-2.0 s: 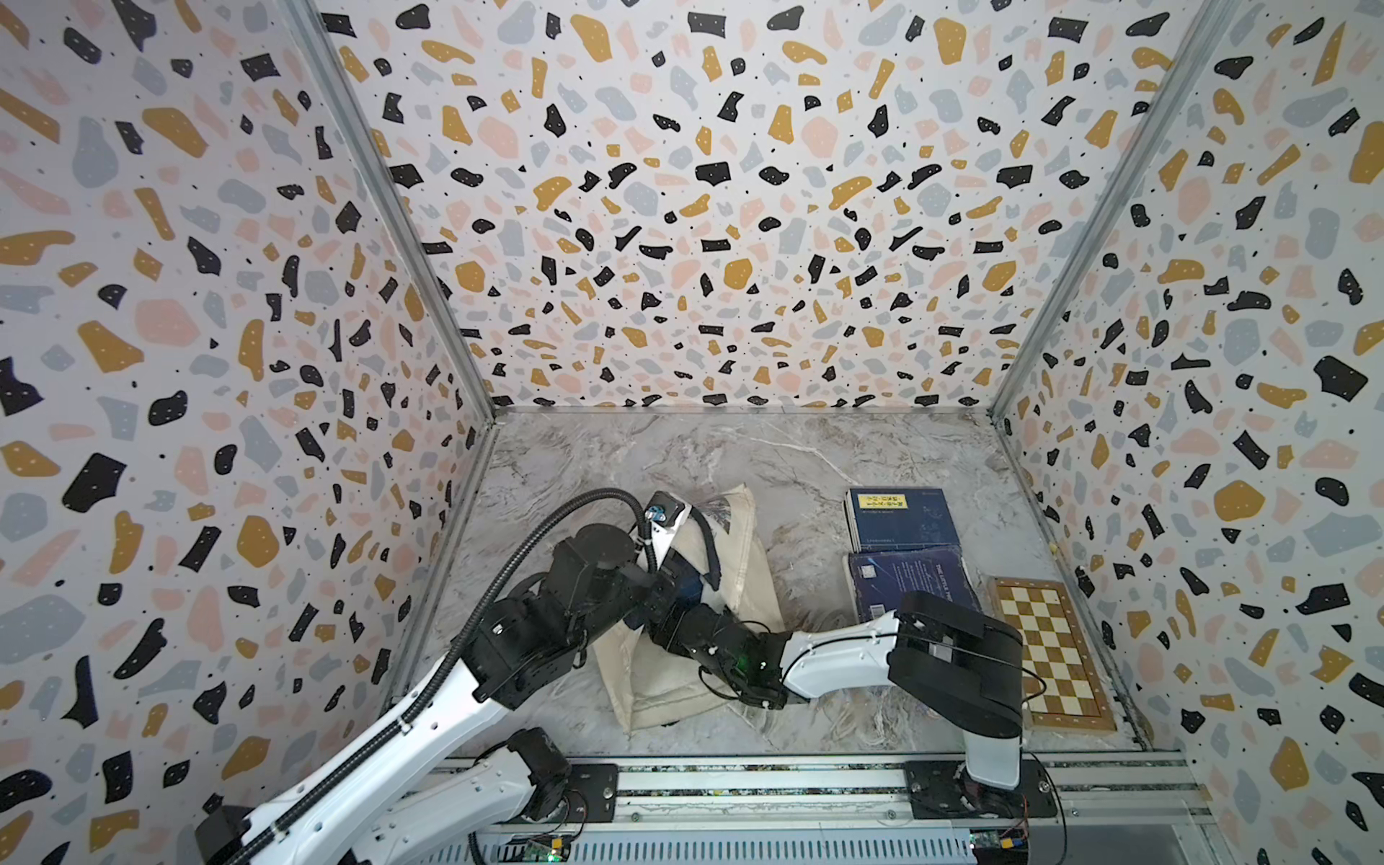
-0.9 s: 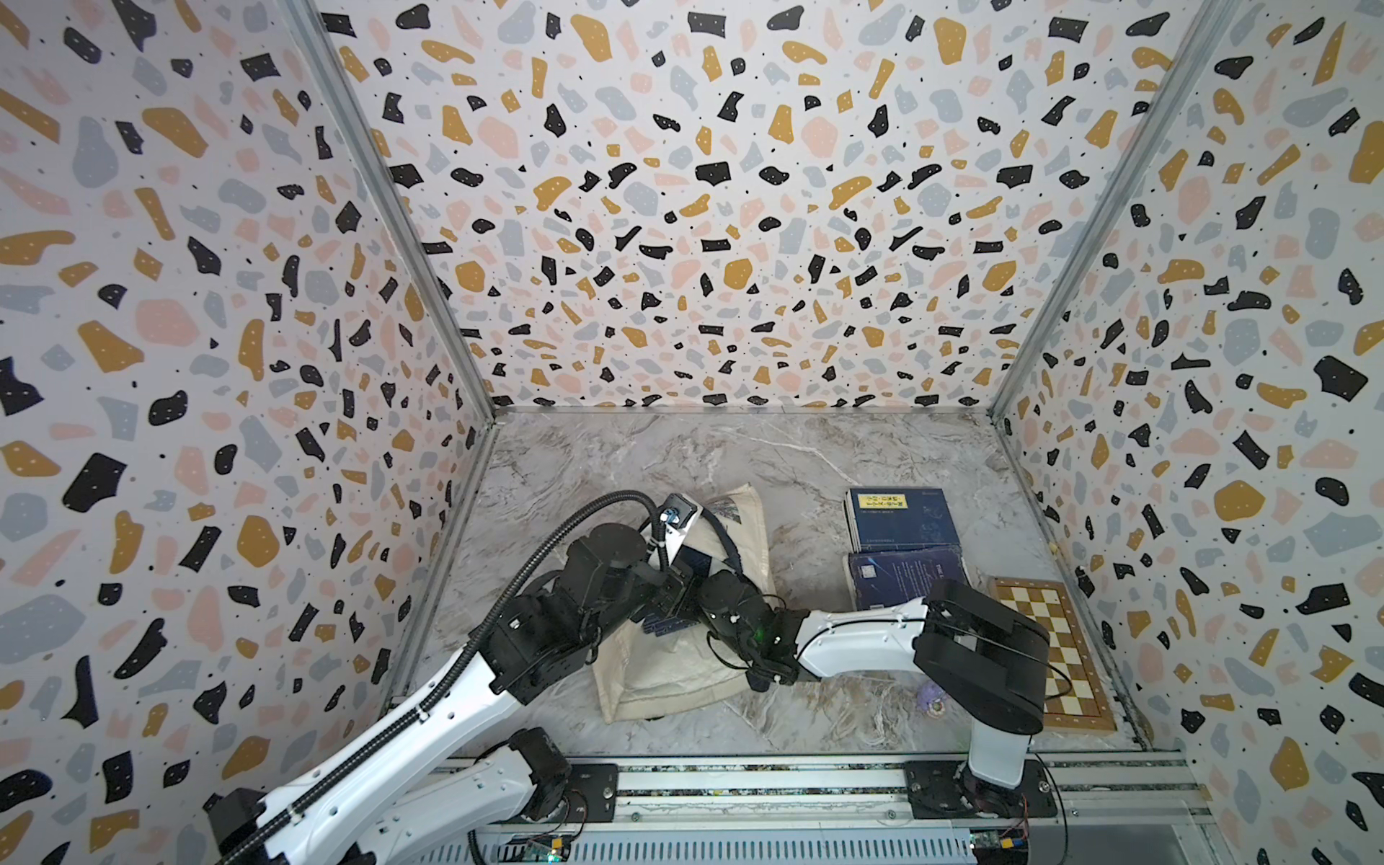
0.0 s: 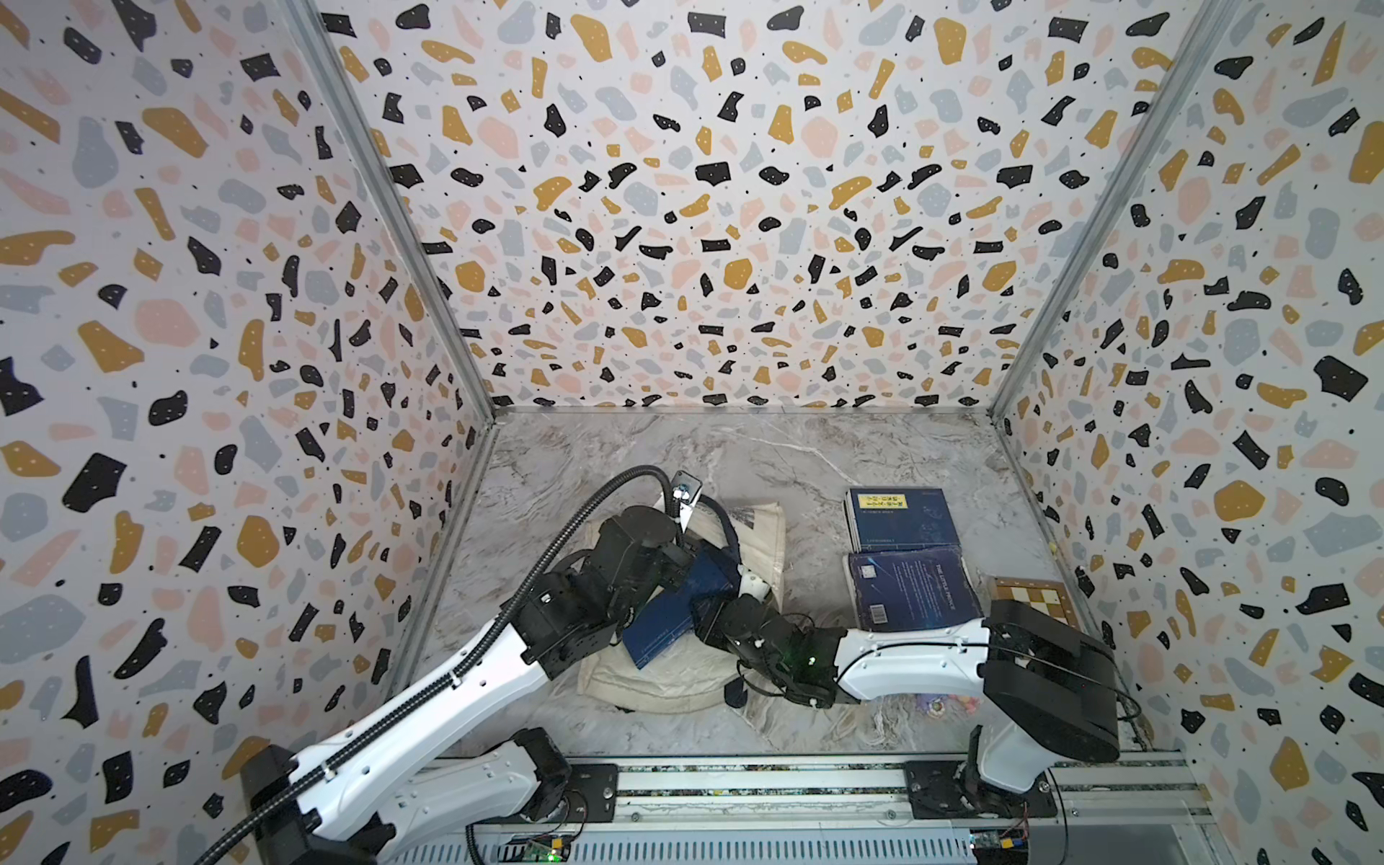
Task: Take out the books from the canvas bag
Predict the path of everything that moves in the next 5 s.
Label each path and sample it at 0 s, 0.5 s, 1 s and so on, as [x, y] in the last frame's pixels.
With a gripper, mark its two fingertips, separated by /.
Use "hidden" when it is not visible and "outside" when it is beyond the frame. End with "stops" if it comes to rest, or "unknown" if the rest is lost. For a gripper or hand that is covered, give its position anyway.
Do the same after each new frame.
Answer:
blue book with yellow label: [679, 603] [679, 603] [679, 608] [679, 608] [670, 610] [670, 608] [670, 601] [679, 590] [690, 575] stops
robot's right gripper: [692, 599]/[708, 606] [695, 605]/[716, 615] [695, 619]/[714, 629] [693, 619]/[710, 629] [654, 657]/[672, 669] [639, 652]/[653, 660] [650, 636]/[656, 640] [675, 626]/[678, 629] [698, 601]/[702, 605] [697, 563]/[705, 568] [697, 566]/[700, 567]

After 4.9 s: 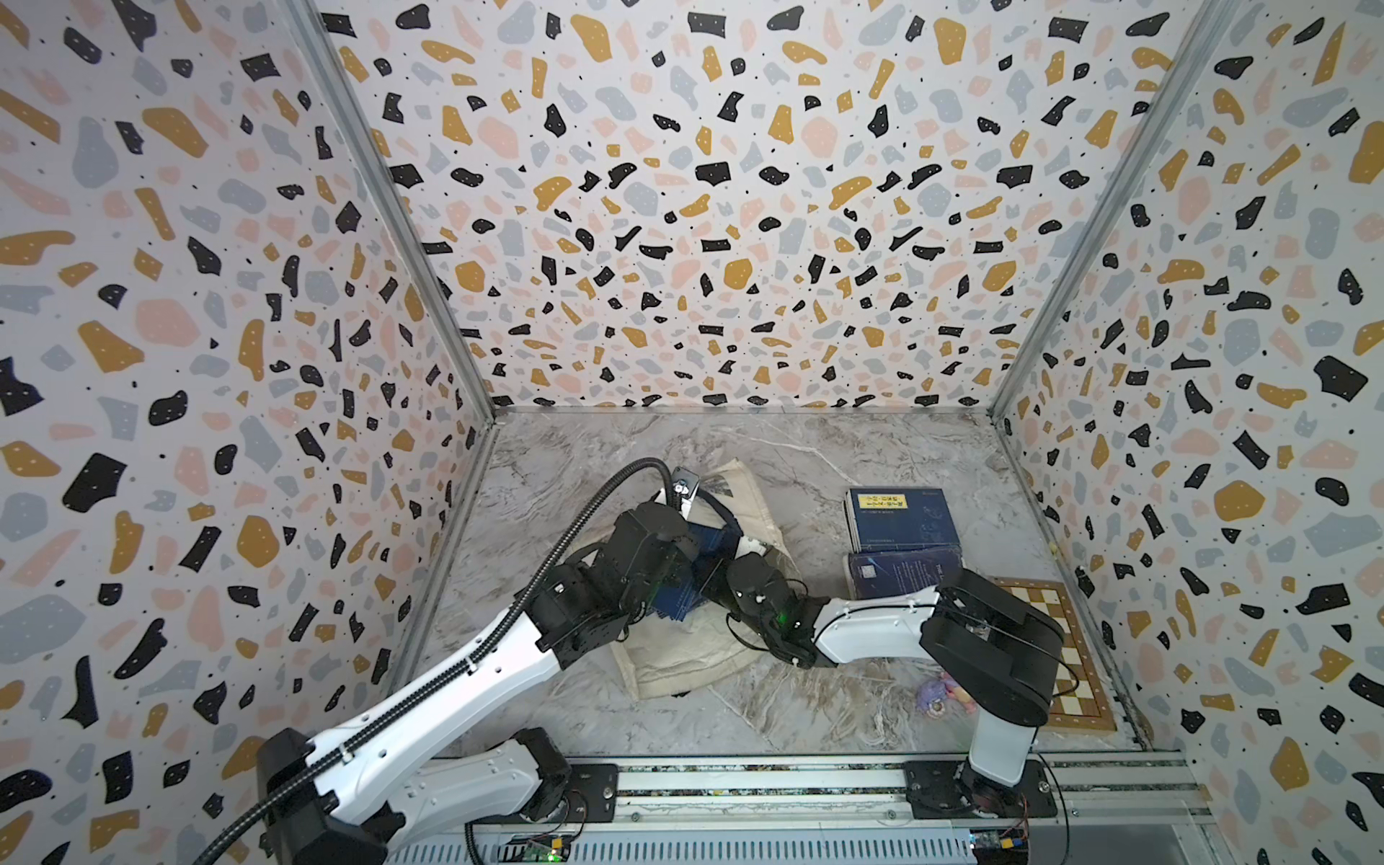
blue book with yellow label: [692, 564] [701, 599] [742, 586] [859, 545] [923, 553] [918, 570] [914, 587] stops
robot's left gripper: [670, 517]/[670, 517] [677, 505]/[677, 505] [646, 493]/[646, 493] [650, 496]/[650, 496] [654, 498]/[654, 498] [657, 500]/[657, 500] stops
robot's right gripper: [692, 555]/[694, 557] [714, 595]/[717, 594] [756, 589]/[759, 588] [868, 545]/[871, 546] [934, 572]/[936, 576] [931, 601]/[932, 605] [924, 604]/[924, 609] [916, 582]/[920, 623] [908, 583]/[923, 635] [797, 592]/[825, 617] [710, 601]/[743, 617]

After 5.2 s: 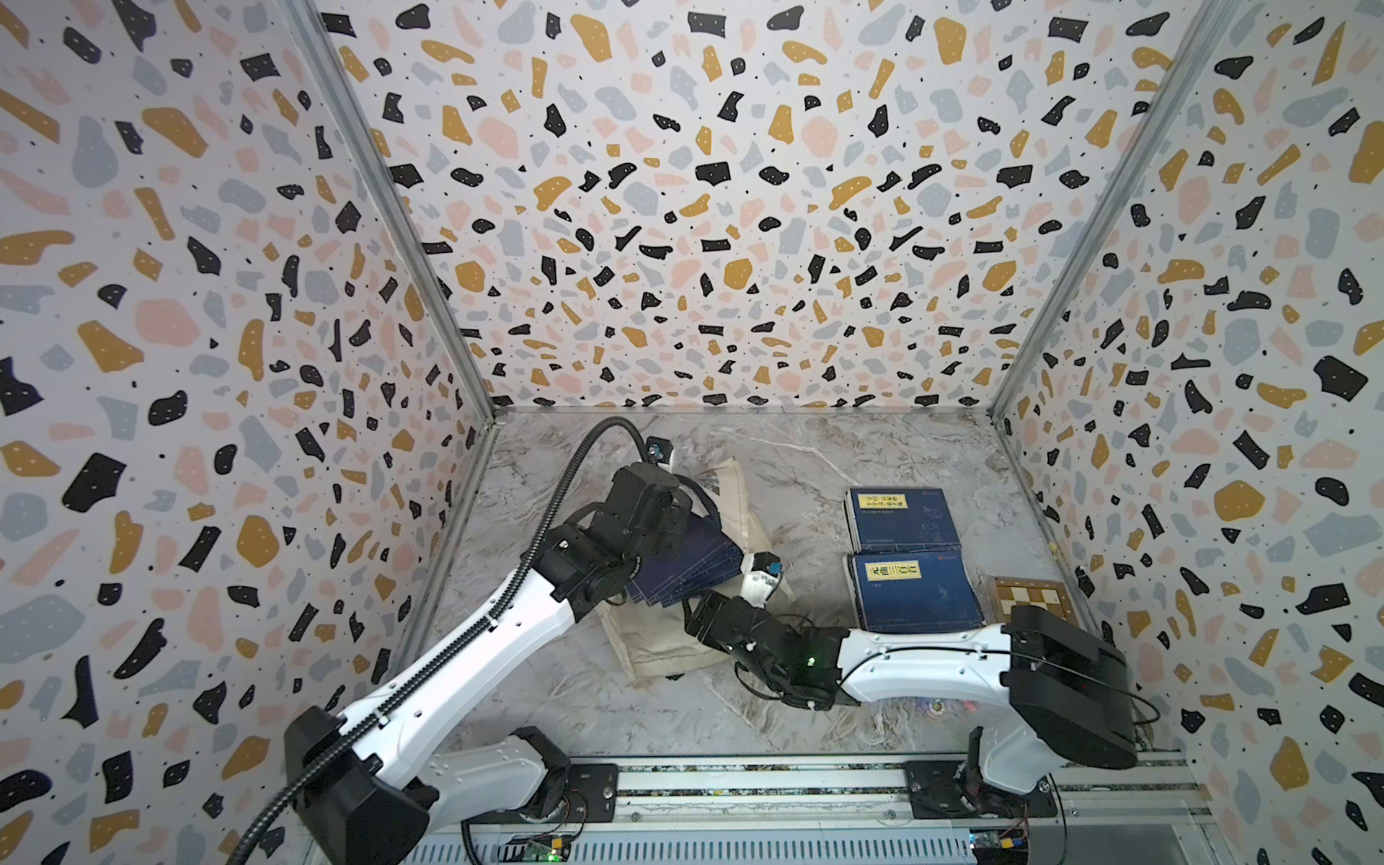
purple-navy book with yellow label: [679, 556] [669, 556] [670, 557] [662, 562] [662, 559] [666, 561] [679, 565] [696, 571] [733, 561] [855, 518] [911, 503]
blue book with yellow label: hidden hidden hidden hidden hidden [677, 584] [679, 579] [684, 570] [689, 559] stops
robot's right gripper: [685, 598]/[719, 612] [659, 600]/[692, 610] [646, 600]/[677, 608] [655, 573]/[674, 579] [661, 568]/[677, 571] [655, 546]/[669, 548] [662, 541]/[665, 541] [699, 553]/[702, 552] [737, 551]/[740, 550] [886, 496]/[888, 497] [926, 506]/[927, 509]

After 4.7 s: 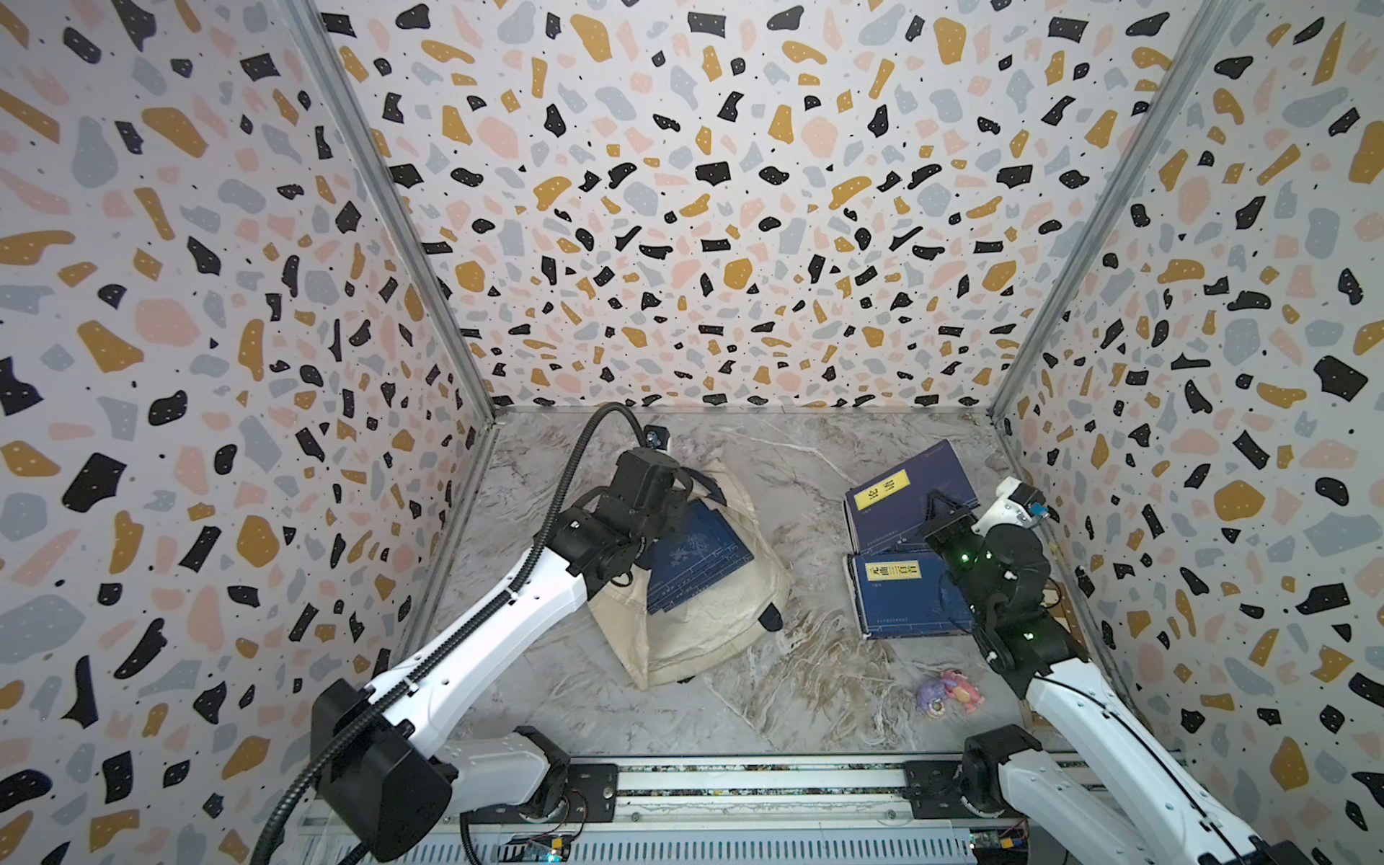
robot's right gripper: [927, 494]/[929, 496] [924, 511]/[925, 514] [928, 520]/[929, 524] [928, 515]/[928, 518] [934, 506]/[939, 535] [940, 508]/[948, 545] [935, 502]/[947, 539] [818, 558]/[844, 579] [710, 626]/[742, 630] [651, 619]/[685, 621] [654, 606]/[684, 611]

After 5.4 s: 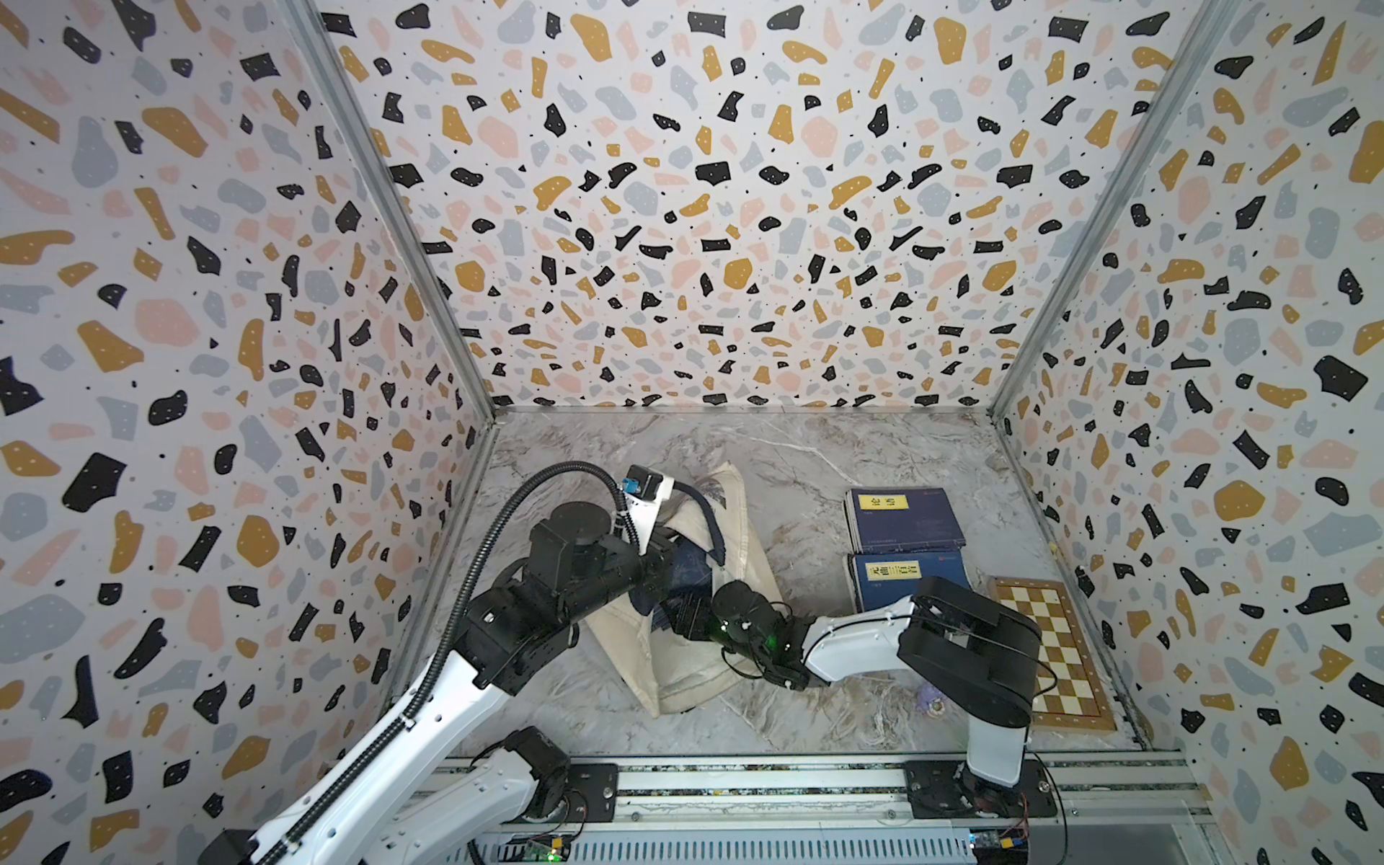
blue book with yellow label: [677, 580] [688, 582] [695, 588] [703, 595] [719, 572] [776, 550] [874, 529] [917, 567] [915, 586] stops
robot's left gripper: [688, 530]/[688, 530] [686, 539]/[686, 539] [689, 534]/[689, 535] [675, 504]/[675, 504] [660, 490]/[660, 490] [670, 488]/[670, 488] [674, 495]/[674, 495] [688, 503]/[688, 503] stops
robot's right gripper: [662, 598]/[686, 600] [674, 578]/[699, 580] [678, 572]/[690, 572] [688, 571]/[691, 571] [714, 560]/[717, 559] [792, 525]/[795, 524] [916, 518]/[919, 520] [950, 558]/[953, 562] [953, 576]/[954, 580] [948, 576]/[960, 606] [955, 573]/[976, 617]

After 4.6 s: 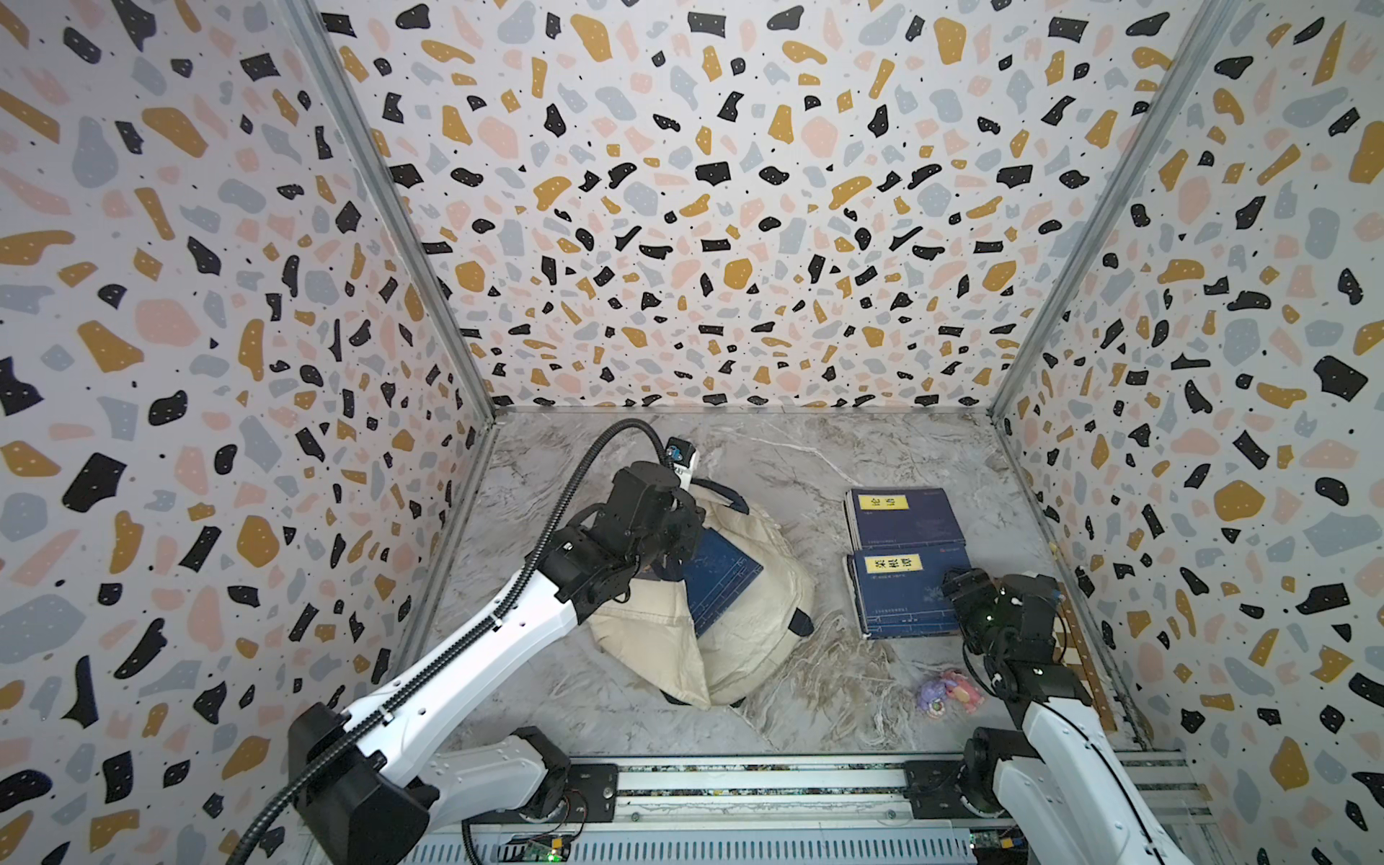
robot's left gripper: [688, 505]/[689, 506] [688, 506]/[689, 506] [696, 508]/[696, 508] [709, 506]/[709, 506] [709, 505]/[710, 505] [702, 512]/[702, 512] [704, 530]/[704, 530] [701, 527]/[701, 527] stops
robot's right gripper: [948, 571]/[963, 607] [957, 578]/[980, 623] [903, 558]/[928, 586] [794, 611]/[829, 624] [727, 629]/[764, 643] [705, 621]/[740, 637] [702, 604]/[734, 619] [709, 599]/[727, 606] [711, 590]/[724, 595] [708, 566]/[723, 573] [710, 573]/[716, 575]

